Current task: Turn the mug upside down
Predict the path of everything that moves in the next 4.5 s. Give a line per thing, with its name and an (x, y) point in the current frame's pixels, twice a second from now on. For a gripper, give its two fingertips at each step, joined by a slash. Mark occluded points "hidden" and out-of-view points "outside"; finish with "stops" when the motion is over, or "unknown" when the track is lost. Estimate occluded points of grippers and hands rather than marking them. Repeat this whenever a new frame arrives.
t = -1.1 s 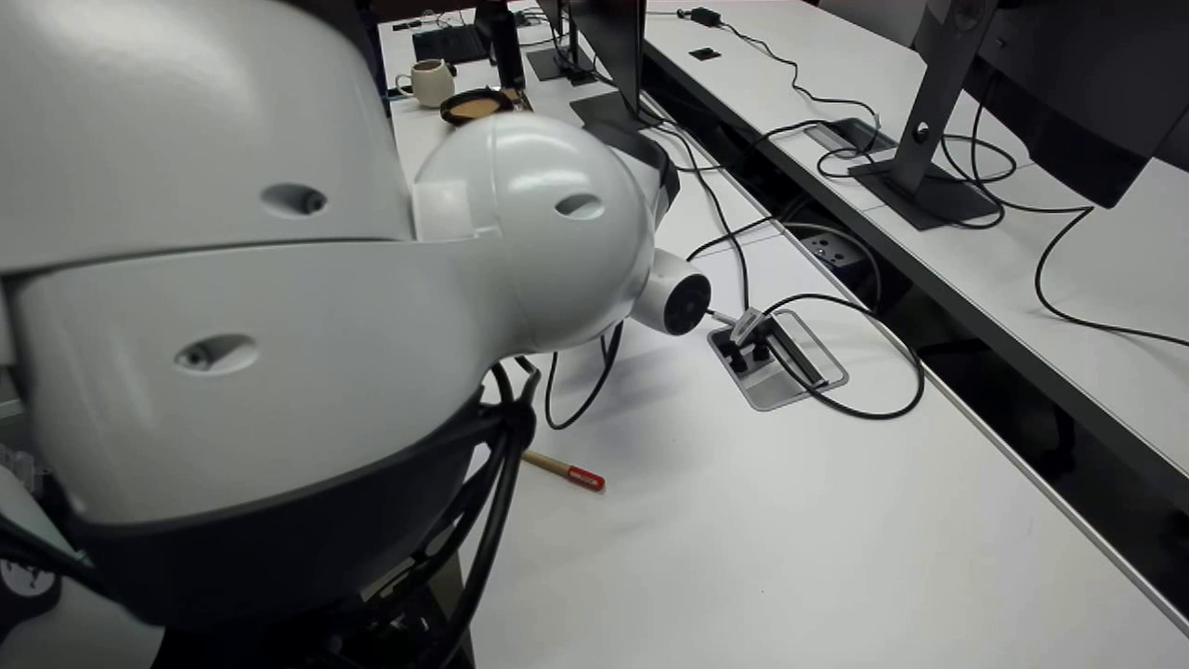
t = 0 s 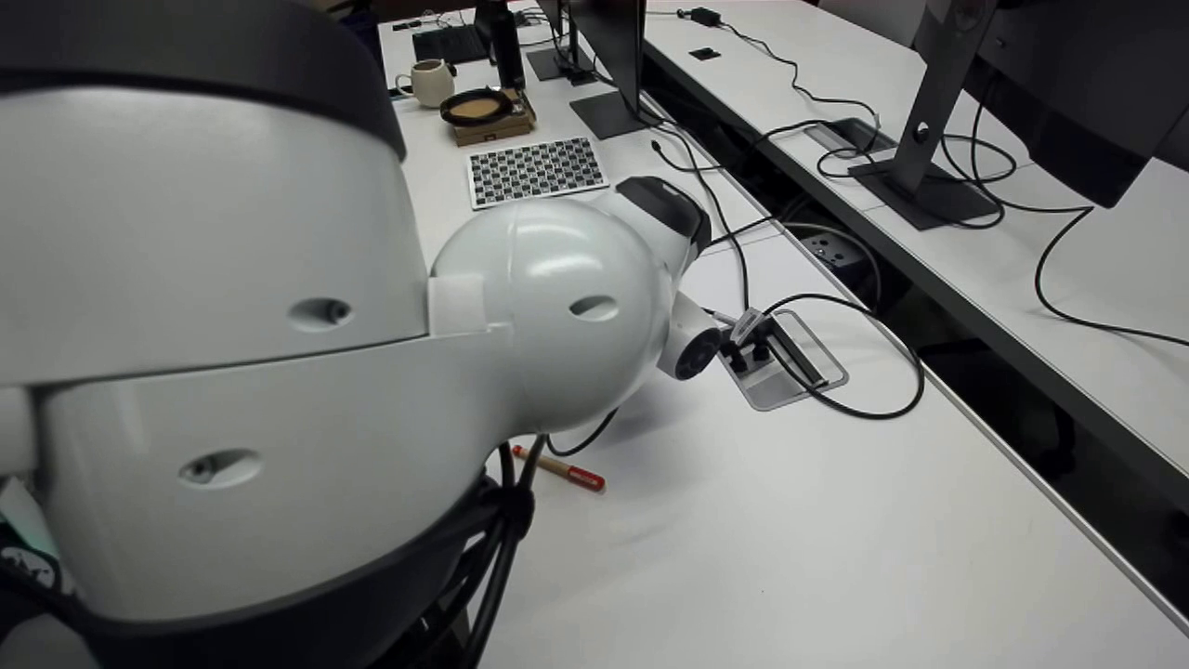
gripper: (561, 251)/(562, 242) (560, 251)/(561, 243) (557, 277)/(561, 241) (565, 289)/(569, 239) (593, 284)/(594, 231) (611, 286)/(604, 233) (627, 265)/(609, 211) (626, 248)/(596, 198) (598, 247)/(556, 203) (608, 283)/(559, 244)

